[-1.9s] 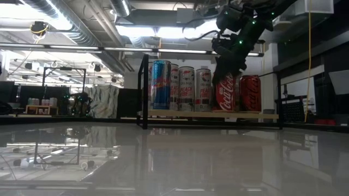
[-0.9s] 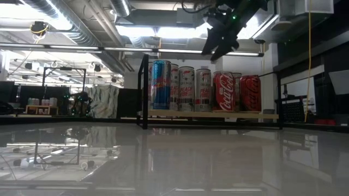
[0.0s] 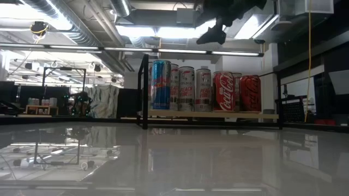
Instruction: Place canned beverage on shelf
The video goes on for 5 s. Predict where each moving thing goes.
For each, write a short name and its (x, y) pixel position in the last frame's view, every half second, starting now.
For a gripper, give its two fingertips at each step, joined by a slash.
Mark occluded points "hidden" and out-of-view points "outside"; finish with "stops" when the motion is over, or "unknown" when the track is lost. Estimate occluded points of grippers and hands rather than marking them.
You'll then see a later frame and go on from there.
blue and silver Red Bull can: hidden hidden hidden hidden hidden hidden hidden hidden (75, 72) (83, 77) (98, 85)
robot's left gripper: outside outside outside outside outside outside outside outside (47, 45)/(53, 30) (112, 65)/(108, 57) (132, 72)/(119, 70)
robot's right gripper: (196, 22)/(196, 42) (196, 10)/(193, 33) (197, 2)/(192, 28) (197, 2)/(192, 28) (197, 3)/(192, 28) (197, 3)/(192, 28) (197, 3)/(192, 28) (196, 8)/(192, 31) stops

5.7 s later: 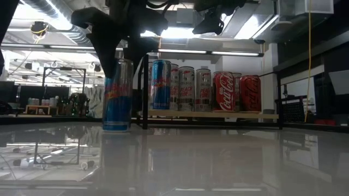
robot's left gripper: (128, 80)/(109, 77) (127, 80)/(111, 77) (126, 80)/(108, 76) (128, 80)/(107, 76) (128, 55)/(108, 48) (107, 23)/(84, 10) outside outside stops
robot's right gripper: (195, 10)/(192, 32) (195, 10)/(192, 32) (195, 10)/(192, 32) (195, 10)/(192, 32) (194, 9)/(192, 32) outside outside/(135, 5) (104, 32)/(127, 49) (103, 54)/(127, 66) (103, 66)/(127, 76) (106, 67)/(124, 75)

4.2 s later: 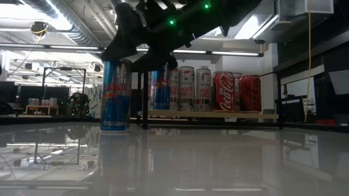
blue and silver Red Bull can: (116, 95) (116, 95) (120, 87) (138, 71) (165, 48) (186, 35) (186, 63) (188, 74) (185, 82) (182, 84) (182, 84)
robot's right gripper: (103, 59)/(127, 71) (103, 66)/(127, 76) (106, 65)/(121, 73) (133, 27)/(143, 38) outside/(172, 2) (180, 17)/(184, 27) (181, 45)/(184, 52) (185, 56)/(189, 62) (180, 65)/(185, 70) stops

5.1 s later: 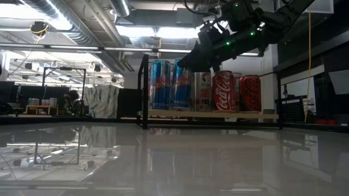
robot's right gripper: (178, 66)/(183, 71) (177, 65)/(183, 71) (174, 59)/(180, 66) (178, 50)/(184, 58) (189, 16)/(192, 29) (203, 23)/(211, 33) (210, 47)/(221, 53) (209, 49)/(219, 54) (207, 47)/(219, 55) (208, 52)/(222, 59) (213, 69)/(227, 73)

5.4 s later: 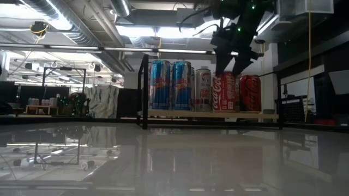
red Coca-Cola can: (224, 91) (223, 91) (222, 91) (221, 91) (221, 91) (221, 91) (227, 92) (231, 93) stops
robot's right gripper: (216, 76)/(230, 79) (216, 84)/(231, 86) (210, 76)/(225, 79) (213, 81)/(227, 85) (214, 80)/(223, 84) (218, 81)/(223, 86) (224, 83)/(226, 86) (228, 82)/(230, 84) (230, 82)/(231, 84) (229, 81)/(231, 84) (231, 66)/(233, 70)

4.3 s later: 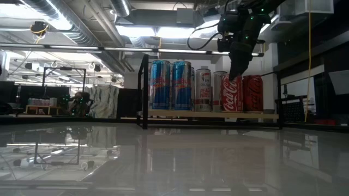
robot's right gripper: (229, 81)/(231, 84) (230, 74)/(231, 78) (226, 47)/(229, 57) outside/(204, 18) outside/(206, 4) stops

